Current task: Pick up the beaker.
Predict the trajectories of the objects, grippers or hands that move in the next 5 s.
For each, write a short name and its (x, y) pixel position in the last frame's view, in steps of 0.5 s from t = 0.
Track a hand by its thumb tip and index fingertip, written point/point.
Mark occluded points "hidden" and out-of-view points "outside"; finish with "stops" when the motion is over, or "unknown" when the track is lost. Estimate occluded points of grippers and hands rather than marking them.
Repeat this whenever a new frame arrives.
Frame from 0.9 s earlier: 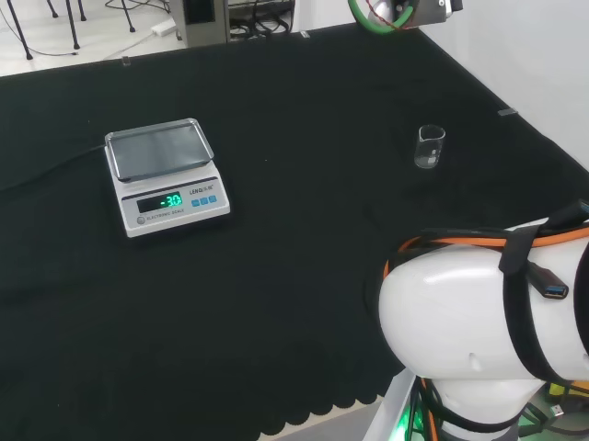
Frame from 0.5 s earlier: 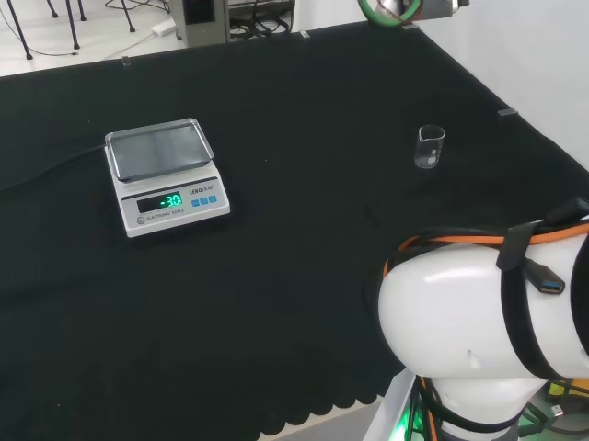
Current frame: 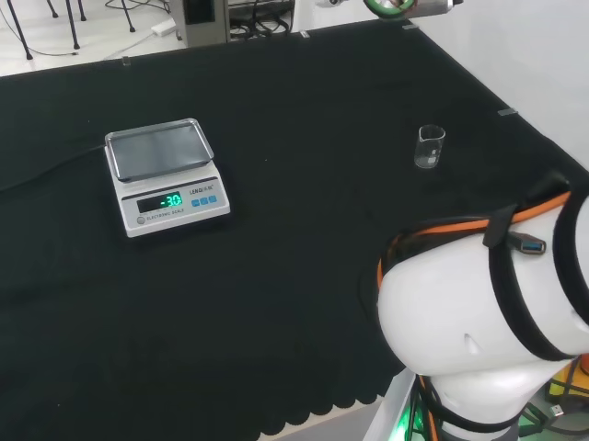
white robot hand: (383, 13)/(322, 2) (394, 30)/(338, 22) (417, 44)/(362, 35) (427, 54)/(374, 46) (441, 61)/(392, 58) (456, 76)/(408, 72) (463, 95)/(415, 87) (459, 113)/(412, 102) (457, 121)/(410, 119) (456, 130)/(412, 133) (456, 140)/(415, 144)

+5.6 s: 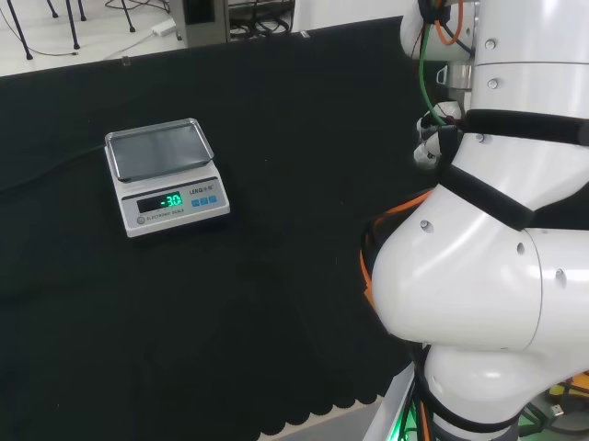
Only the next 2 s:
small clear glass beaker: (429, 147) (427, 142) (425, 137) (422, 127) (421, 113)
white robot hand: (456, 152)/(420, 158) (454, 147)/(418, 150) (453, 142)/(415, 141) (453, 132)/(413, 129) (452, 118)/(411, 116)

